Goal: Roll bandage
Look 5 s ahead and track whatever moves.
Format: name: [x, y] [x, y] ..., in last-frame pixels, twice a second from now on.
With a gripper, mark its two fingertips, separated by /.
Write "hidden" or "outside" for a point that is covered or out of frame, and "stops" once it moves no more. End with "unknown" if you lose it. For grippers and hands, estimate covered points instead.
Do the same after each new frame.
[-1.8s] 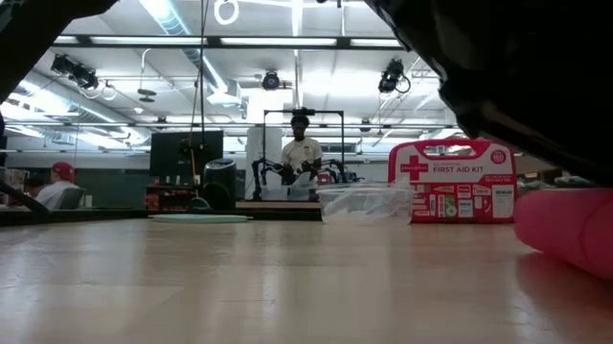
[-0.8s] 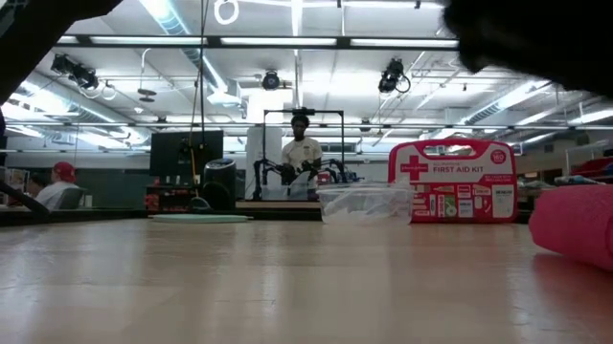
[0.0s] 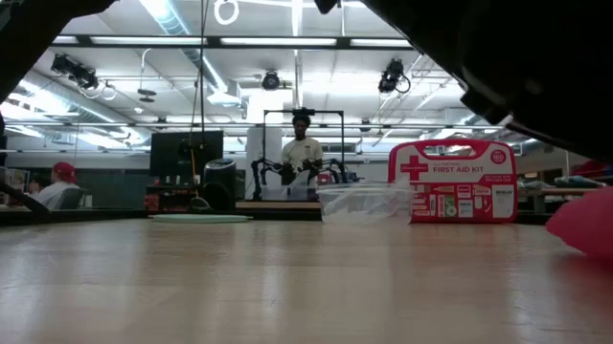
pink bandage roll: [592, 225] [600, 226] stops
robot's left gripper: outside outside outside outside outside outside [544, 44]/[567, 25] [397, 112]/[406, 106] [354, 138]/[360, 135] [339, 160]/[344, 156] [332, 164]/[337, 163]
robot's right gripper: outside outside outside outside outside [586, 52]/[580, 72] [553, 26]/[550, 49] [496, 69]/[505, 78] [412, 117]/[422, 117] [372, 117]/[381, 122] [359, 142]/[367, 144]

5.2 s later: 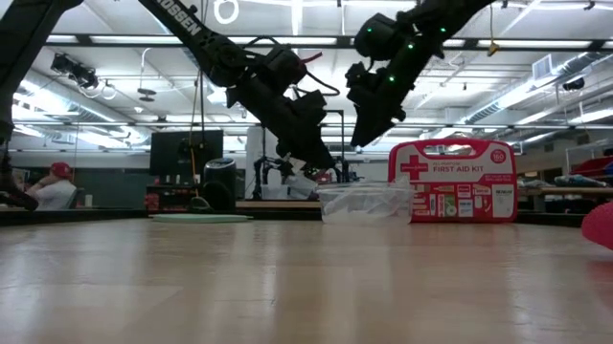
robot's left gripper: [329, 169]/[333, 167] [337, 167]/[340, 164] [351, 150]/[354, 147] [389, 105]/[392, 99] [342, 116]/[346, 111] [310, 126]/[314, 123] [309, 130]/[312, 127] [306, 121]/[310, 117] stops
robot's right gripper: [353, 144]/[360, 144] [361, 155]/[363, 151] [362, 156]/[362, 153] [367, 157]/[367, 156] [371, 160]/[370, 159] [390, 167]/[385, 166] [398, 169]/[392, 167] [394, 178]/[387, 174] [394, 178]/[387, 175] [393, 182]/[386, 179] [396, 190]/[390, 186]

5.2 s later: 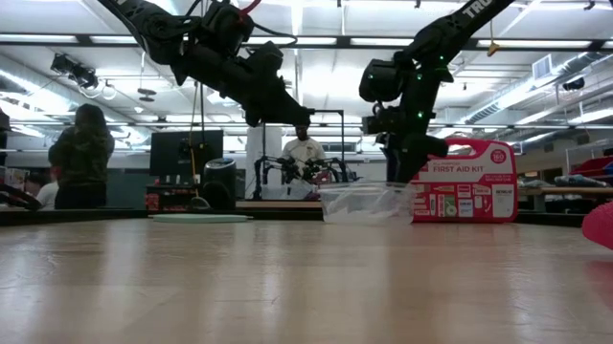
clear plastic zip bag: [371, 204] [371, 203] [365, 186] [346, 140] [333, 95] [337, 117] [338, 168] [339, 191] [335, 194] [338, 202] [329, 222]
robot's left gripper: [305, 123]/[309, 119] [305, 123]/[309, 119] [305, 123]/[309, 119] [298, 92]/[301, 87] [283, 80]/[285, 73] [273, 96]/[274, 86] [257, 111]/[255, 100] [235, 151]/[233, 139] [239, 150]/[238, 135] [228, 162]/[224, 144] [234, 184]/[233, 172]
robot's right gripper: [397, 190]/[390, 187] [395, 189]/[395, 189] [377, 163]/[377, 163] [359, 110]/[359, 110] [354, 62]/[354, 62] [360, 72]/[360, 72] [361, 138]/[361, 138] [390, 161]/[388, 162] [414, 157]/[400, 168] [343, 152]/[333, 159] [368, 232]/[355, 227]

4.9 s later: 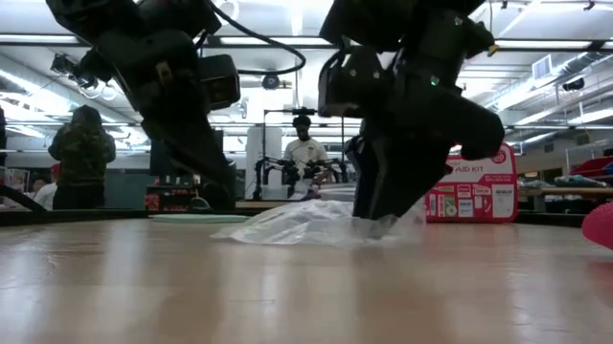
clear plastic zip bag: [330, 222] [324, 222] [330, 222] [331, 222] [331, 222] [331, 222] [333, 222] [337, 223] [341, 201] [339, 149] [337, 107]
robot's left gripper: [229, 184]/[226, 170] [245, 214]/[251, 204] [263, 217]/[269, 205] [265, 216]/[271, 202] [264, 214]/[269, 199] [256, 212]/[258, 194] [257, 211]/[257, 194] [257, 211]/[257, 194] [263, 207]/[262, 190] [303, 99]/[302, 78] [284, 67]/[283, 48]
robot's right gripper: [370, 234]/[357, 229] [348, 224]/[335, 217] [339, 223]/[327, 216] [324, 216]/[314, 209] [358, 197]/[352, 193] [368, 183]/[375, 191] [392, 188]/[398, 195] [393, 197]/[397, 203] [401, 206]/[401, 206] [378, 117]/[378, 117] [384, 76]/[384, 76]

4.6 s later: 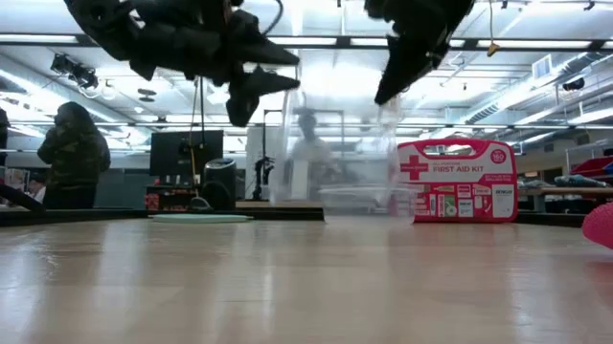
clear plastic zip bag: [338, 136] [336, 96] [335, 57] [334, 39] [334, 33] [337, 32] [329, 40] [319, 49] [313, 59] [316, 72] [323, 73]
robot's left gripper: [300, 82]/[299, 61] [282, 65]/[281, 46] [279, 53]/[273, 33] [276, 75]/[271, 56] [275, 84]/[273, 70] [277, 75]/[277, 73] [246, 103]/[246, 102] [229, 65]/[229, 63] [225, 69]/[224, 67] [229, 71]/[228, 69] [253, 40]/[249, 24]
robot's right gripper: [378, 101]/[378, 101] [387, 61]/[387, 61] [389, 23]/[389, 23] [388, 6]/[388, 6] outside outside outside outside outside [278, 7]/[279, 8] [288, 11]/[288, 11]

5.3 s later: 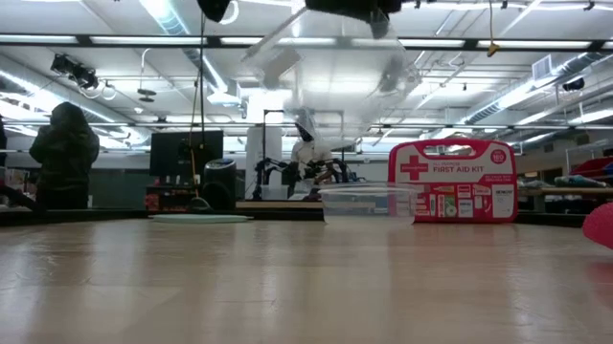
clear plastic zip bag: [329, 74] [338, 70] [347, 66] [343, 66] [336, 67] [329, 69] [314, 83] [300, 98] [285, 113] [280, 113] [277, 110]
robot's left gripper: outside [267, 33]/[269, 19] [264, 45]/[264, 29] [268, 41]/[269, 24] [273, 50]/[274, 43] [274, 47]/[274, 47] [261, 53]/[261, 53] [254, 73]/[254, 73] [253, 71]/[253, 71] [247, 72]/[247, 72] [246, 71]/[246, 71]
robot's right gripper: [306, 2]/[306, 2] [341, 15]/[341, 15] outside outside outside outside/[333, 3] [356, 3]/[357, 15] [367, 32]/[369, 43] [328, 27]/[325, 36] [295, 25]/[287, 29] [284, 22]/[279, 26]

